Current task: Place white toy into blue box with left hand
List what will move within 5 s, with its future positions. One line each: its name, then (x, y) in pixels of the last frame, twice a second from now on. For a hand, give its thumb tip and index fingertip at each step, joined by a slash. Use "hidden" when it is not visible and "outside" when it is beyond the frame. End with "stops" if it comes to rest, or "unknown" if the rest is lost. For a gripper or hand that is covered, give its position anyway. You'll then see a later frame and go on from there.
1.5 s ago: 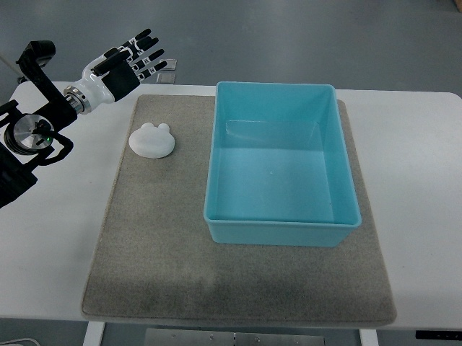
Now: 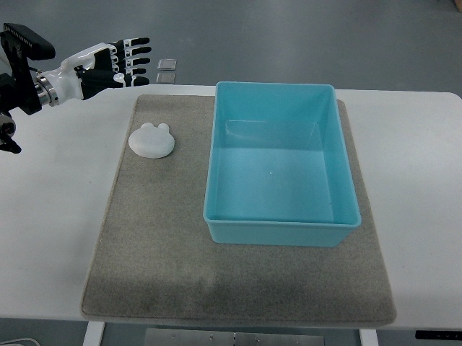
white bunny plush toy: (152, 141) (152, 141) (152, 141) (152, 141) (152, 140) (153, 134) (155, 129) (155, 79) (186, 71) (227, 82) (261, 118)
black and white left robot hand: (148, 81)/(149, 40) (144, 111)/(155, 65) (140, 141)/(161, 90) (144, 151)/(165, 107) (148, 158)/(169, 120) (153, 148)/(169, 119) (159, 139)/(168, 118) (161, 89)/(169, 67) (191, 84)/(202, 60) (230, 97)/(248, 73) (262, 132)/(280, 110)

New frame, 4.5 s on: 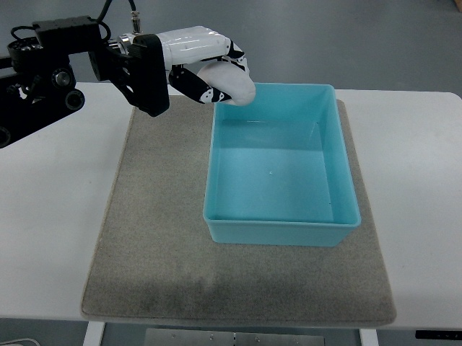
white bunny plush toy: (227, 82) (261, 118) (267, 143) (272, 152) (262, 149) stops
black and white left robot hand: (231, 97)/(248, 74) (262, 132)/(280, 111) (267, 154)/(289, 130) (264, 150)/(309, 96) (251, 108)/(270, 42) (206, 56)/(197, 2) (160, 50)/(157, 14) (136, 64)/(148, 37) (119, 67)/(139, 41) (112, 59)/(132, 33) (97, 56)/(117, 30)

